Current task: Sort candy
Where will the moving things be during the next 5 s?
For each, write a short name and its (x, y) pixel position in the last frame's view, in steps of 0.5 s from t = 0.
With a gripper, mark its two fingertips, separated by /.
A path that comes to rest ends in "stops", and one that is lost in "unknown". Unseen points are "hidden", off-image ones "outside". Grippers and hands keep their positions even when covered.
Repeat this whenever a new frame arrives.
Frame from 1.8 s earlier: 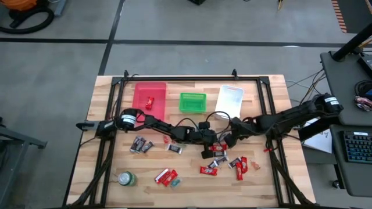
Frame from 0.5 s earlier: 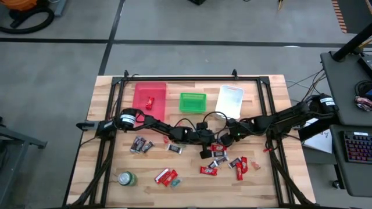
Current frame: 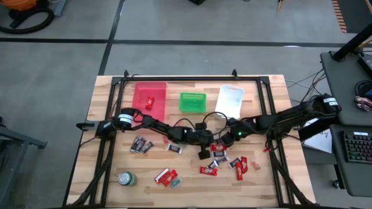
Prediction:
dark chocolate bar with silver ends: (217, 136) (217, 136) (219, 118) hidden hidden hidden (223, 103) stops
robot's left gripper: (213, 142)/(213, 142) (214, 140)/(214, 140) (207, 135)/(207, 135) (195, 130)/(195, 130) (193, 131)/(193, 131) (184, 134)/(184, 134) (175, 145)/(175, 147) (180, 140)/(181, 147) (179, 141)/(180, 147) (181, 144)/(182, 150) (182, 146)/(182, 148)
robot's right gripper: (223, 139)/(223, 139) (220, 136)/(220, 135) (226, 111)/(226, 110) (232, 104)/(232, 103) (225, 103)/(227, 100) (227, 91)/(230, 88) (229, 103)/(232, 99) (227, 117)/(229, 112) (225, 119)/(226, 114) stops

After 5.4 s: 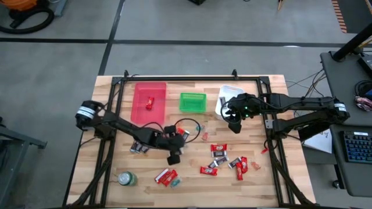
robot's left gripper: (183, 147)/(183, 147) (186, 121)/(186, 121) (188, 101)/(188, 101) (188, 99)/(188, 100) (189, 102)/(191, 106) (185, 116)/(187, 121) (178, 137)/(179, 141) (166, 149)/(167, 153) (149, 147)/(153, 151) stops

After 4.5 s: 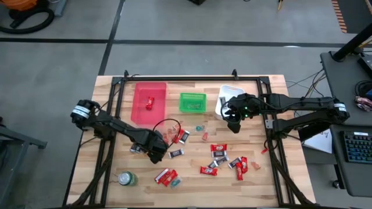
robot's left gripper: (147, 146)/(151, 151) (147, 146)/(151, 150) (149, 148)/(149, 149) (164, 154)/(164, 154) (164, 153)/(164, 153) (156, 149)/(158, 155) (153, 148)/(155, 155) (152, 148)/(154, 154) (153, 149)/(154, 152) (154, 151)/(154, 151) (164, 152)/(164, 152)
robot's right gripper: (224, 118)/(225, 114) (224, 119)/(225, 114) (224, 119)/(225, 114) (224, 121)/(225, 116) (223, 125)/(224, 121) (222, 126)/(223, 122) stops

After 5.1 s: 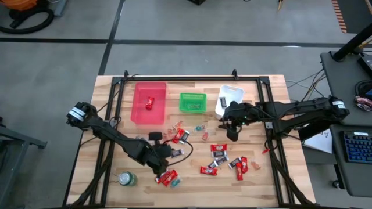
dark chocolate bar with silver ends: hidden hidden (205, 135) (209, 133) (212, 132) (211, 132) (209, 128) hidden hidden hidden (232, 111)
robot's left gripper: (168, 150)/(168, 150) (190, 142)/(190, 142) (199, 137)/(199, 137) (208, 133)/(208, 134) (210, 133)/(210, 133) (210, 133)/(211, 134) (206, 130)/(209, 137) (194, 128)/(197, 134) (186, 127)/(189, 133) (177, 135)/(180, 141) (162, 141)/(165, 146)
robot's right gripper: (218, 127)/(219, 122) (212, 135)/(211, 130) (212, 135)/(211, 129) (211, 136)/(210, 130) (207, 136)/(206, 131) (207, 134)/(206, 133) (207, 126)/(207, 126) (226, 103)/(226, 103) (227, 102)/(228, 101) (225, 103)/(229, 100) (225, 103)/(229, 100)

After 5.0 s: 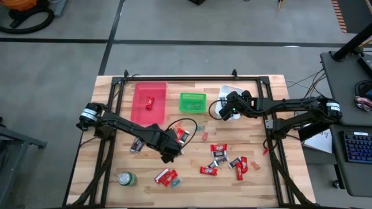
red KitKat bar: (162, 176) (162, 176) hidden hidden hidden hidden hidden (156, 93) hidden hidden (149, 95)
robot's left gripper: (162, 141)/(165, 146) (158, 154)/(160, 160) (162, 171)/(163, 177) (165, 169)/(166, 174) (167, 170)/(168, 174) (165, 157)/(165, 157) (160, 103)/(161, 103) (148, 94)/(150, 95) (148, 94)/(151, 95) (165, 105)/(168, 109) (173, 117)/(174, 121)
robot's right gripper: (225, 103)/(229, 100) (225, 104)/(229, 100) (223, 103)/(227, 100) (221, 107)/(224, 103) (221, 107)/(224, 103) (221, 107)/(223, 103) (220, 105)/(222, 102) (219, 104)/(221, 102) (217, 106)/(219, 103) (213, 117)/(214, 114) (211, 126)/(212, 121)

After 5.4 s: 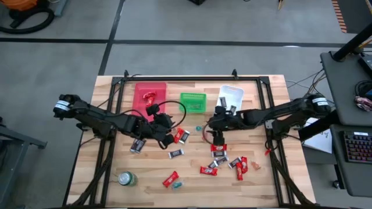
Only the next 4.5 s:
teal candy in clear wrapper: (199, 128) hidden hidden hidden hidden hidden hidden (190, 99) (190, 99) (190, 102)
robot's left gripper: (173, 118)/(175, 122) (173, 118)/(175, 122) (173, 117)/(175, 121) (172, 117)/(174, 121) (172, 117)/(174, 121) (172, 117)/(174, 121) (168, 111)/(169, 115) (173, 109)/(174, 112) (175, 98)/(175, 98) (174, 99)/(174, 99)
robot's right gripper: (207, 131)/(207, 123) (199, 132)/(199, 125) (198, 131)/(199, 126) (199, 130)/(199, 130) (195, 127)/(195, 127) (196, 104)/(196, 104) (194, 98)/(194, 98) (192, 99)/(192, 99) (191, 98)/(191, 98) (190, 99)/(191, 96)

